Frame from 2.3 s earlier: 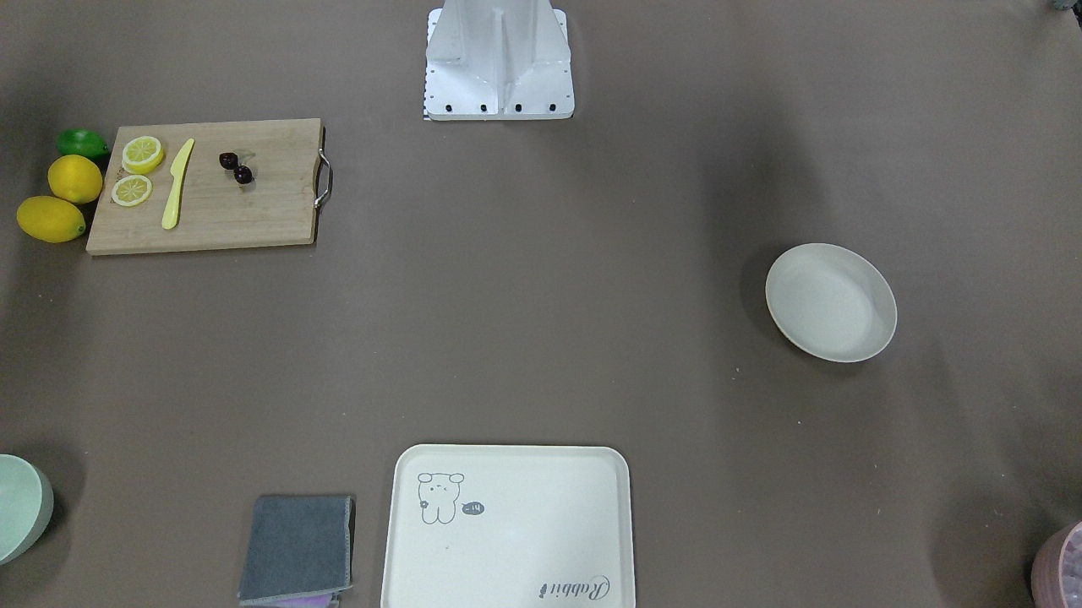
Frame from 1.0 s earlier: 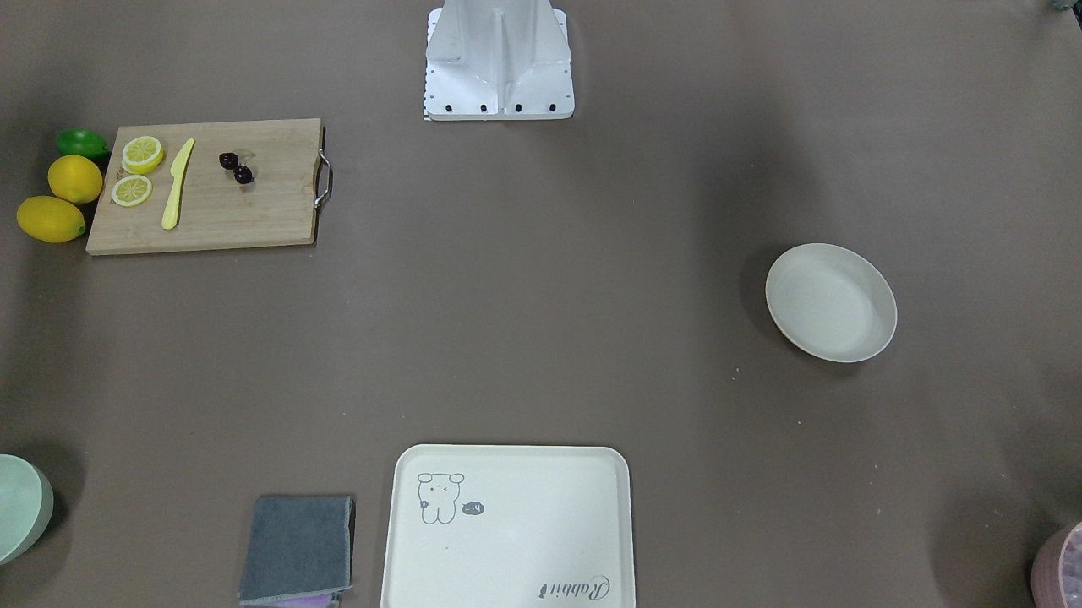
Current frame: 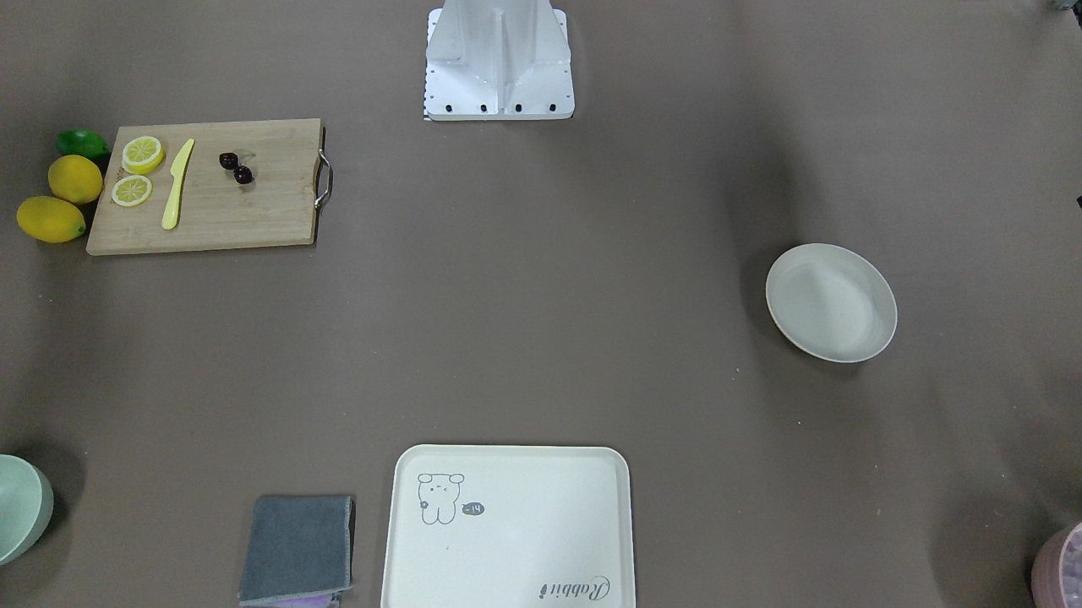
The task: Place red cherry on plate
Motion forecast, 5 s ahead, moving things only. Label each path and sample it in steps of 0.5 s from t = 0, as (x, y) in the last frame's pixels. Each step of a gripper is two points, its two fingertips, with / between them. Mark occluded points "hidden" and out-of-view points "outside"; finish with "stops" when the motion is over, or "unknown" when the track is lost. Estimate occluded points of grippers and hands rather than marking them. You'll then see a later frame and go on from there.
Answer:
round white plate: (832, 302) (832, 302) (832, 302) (830, 301) (800, 294) (718, 295) (615, 288) (505, 275) (501, 276) stops
robot's left gripper: outside/(1078, 210) (1031, 266)/(983, 248) (927, 302)/(888, 291) (894, 305)/(866, 298) (875, 301)/(873, 301) (807, 295)/(805, 294) (651, 290)/(649, 289) (563, 269)/(561, 269) (564, 267)/(550, 265) (668, 256)/(612, 252) (914, 241)/(840, 237)
robot's right gripper: outside (30, 262)/outside (60, 262)/outside (60, 263)/outside (60, 263)/outside (60, 263)/outside (60, 262)/outside (60, 262)/outside (65, 259)/outside (124, 242)/(57, 252) (214, 213)/(152, 220)

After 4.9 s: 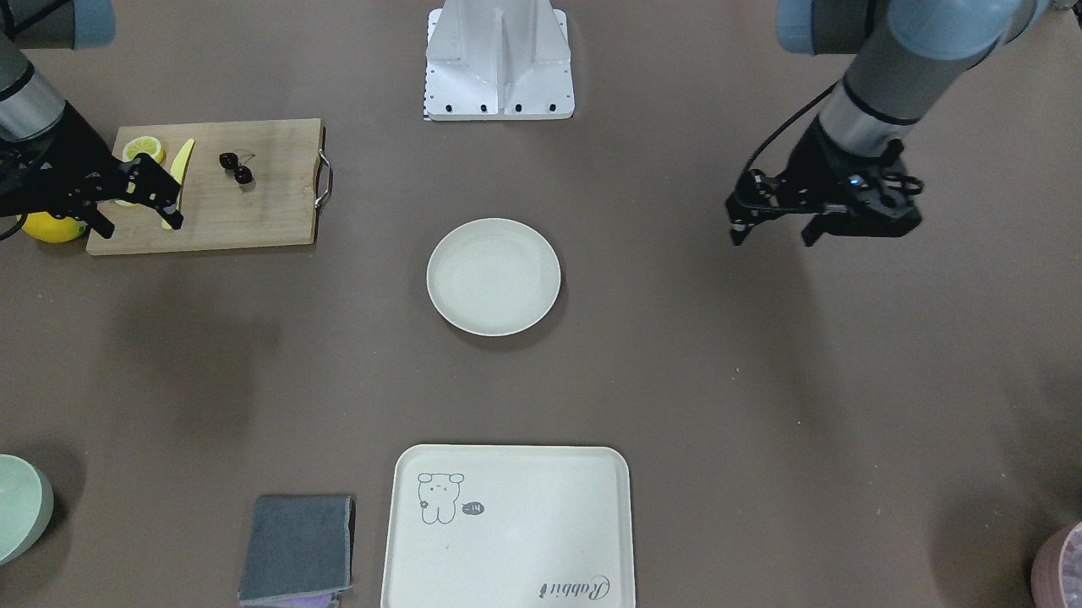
pair of dark red cherries: (237, 167) (237, 167) (237, 167) (237, 167) (237, 167) (237, 167) (237, 167) (237, 167) (239, 169) (241, 170) (268, 192)
robot's left gripper: (846, 241)/(777, 238) outside outside outside outside outside outside outside outside outside outside
robot's right gripper: (196, 219)/(133, 226) (252, 186)/(193, 191) (255, 168)/(196, 171) (266, 159)/(209, 168) (264, 171)/(208, 185) (259, 177)/(214, 189) (257, 177)/(215, 188) (258, 177)/(220, 186) (248, 180)/(235, 183) (248, 180)/(234, 183) (278, 200)/(264, 203)

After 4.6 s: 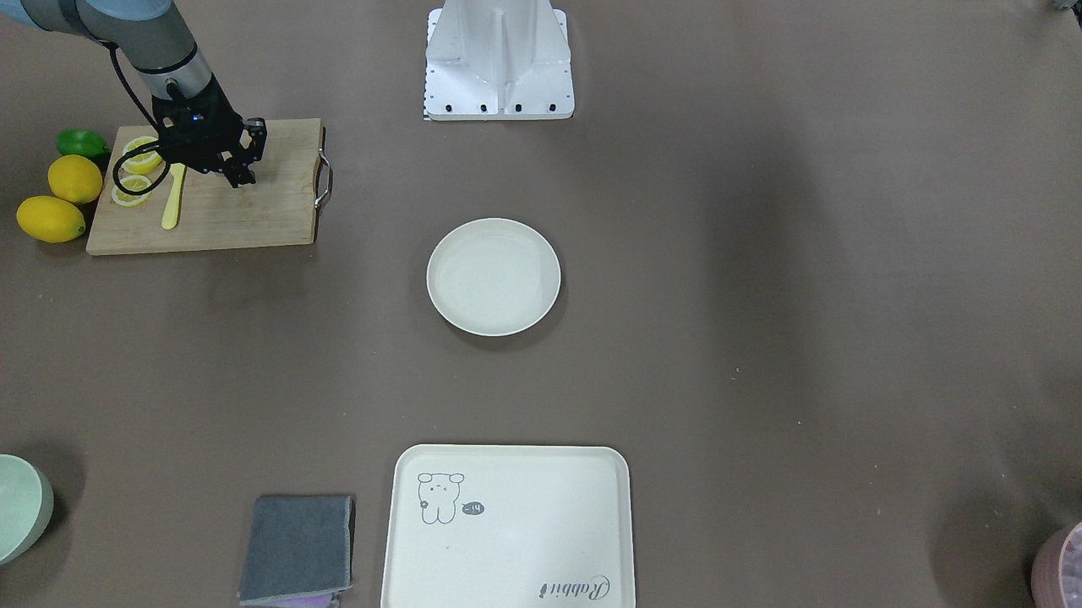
pair of dark red cherries: (242, 171) (282, 197) (361, 219) (441, 241) (501, 257) stops
robot's right gripper: (251, 181)/(237, 185) (290, 207)/(275, 209) (367, 240)/(352, 241) (450, 262)/(435, 261) (493, 267)/(479, 265) (503, 263)/(474, 261) (496, 277)/(433, 276) (355, 281)/(285, 291) (93, 264)/(8, 283) outside outside

